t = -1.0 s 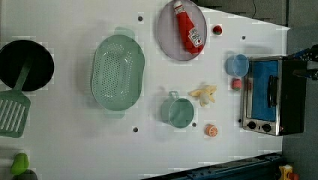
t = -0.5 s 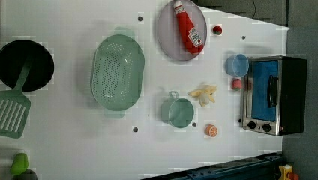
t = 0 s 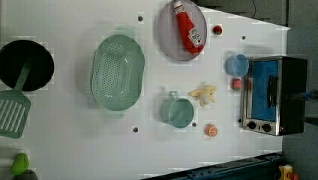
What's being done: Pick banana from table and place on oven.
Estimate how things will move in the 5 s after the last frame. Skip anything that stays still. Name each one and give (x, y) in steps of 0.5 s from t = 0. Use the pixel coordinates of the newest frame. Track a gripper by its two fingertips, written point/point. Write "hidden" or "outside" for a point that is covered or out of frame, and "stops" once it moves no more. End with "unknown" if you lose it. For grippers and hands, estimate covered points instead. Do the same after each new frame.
peeled plush banana: (204, 94) (204, 94) (204, 94) (204, 94) (216, 91) (231, 87) (250, 85) (284, 85) (305, 87) (299, 93) (297, 96)
black robot gripper: (290, 96)/(300, 119) (231, 89)/(244, 106) (216, 91)/(228, 107) (201, 93)/(212, 107) (209, 92)/(219, 104) (223, 90)/(232, 100) (242, 88)/(250, 96) (277, 87)/(284, 94) (298, 88)/(305, 94) (291, 95)/(298, 101) (293, 95)/(301, 105)

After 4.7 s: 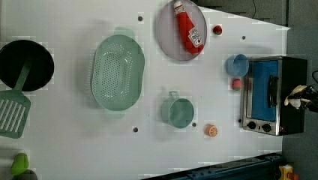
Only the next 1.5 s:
black robot gripper: (288, 97)/(295, 103) (296, 94)/(305, 106) (298, 82)/(308, 98) (292, 63)/(302, 79)

